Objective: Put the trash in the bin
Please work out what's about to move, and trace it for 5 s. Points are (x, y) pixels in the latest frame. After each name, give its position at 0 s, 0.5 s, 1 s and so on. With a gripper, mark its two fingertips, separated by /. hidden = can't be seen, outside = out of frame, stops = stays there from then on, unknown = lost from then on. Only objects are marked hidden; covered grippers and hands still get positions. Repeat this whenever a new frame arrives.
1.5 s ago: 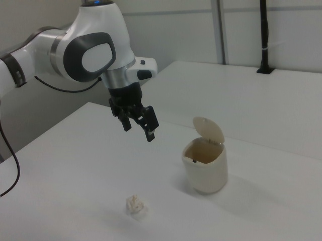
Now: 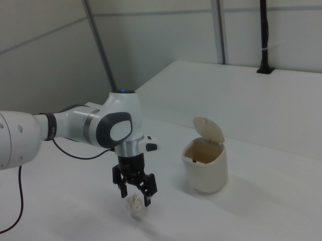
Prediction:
crumpled white paper: (136, 206) (136, 206) (151, 187) (167, 168) (182, 149) hidden hidden hidden hidden hidden hidden
gripper: (148, 205)/(127, 198) (143, 207)/(121, 202) (141, 208)/(127, 205) (154, 177)/(146, 175) (185, 151)/(177, 149) (202, 147)/(191, 145) (201, 149)/(178, 144) (176, 143)/(153, 136) (158, 144)/(134, 137) (158, 146)/(135, 139) (157, 146)/(133, 139)

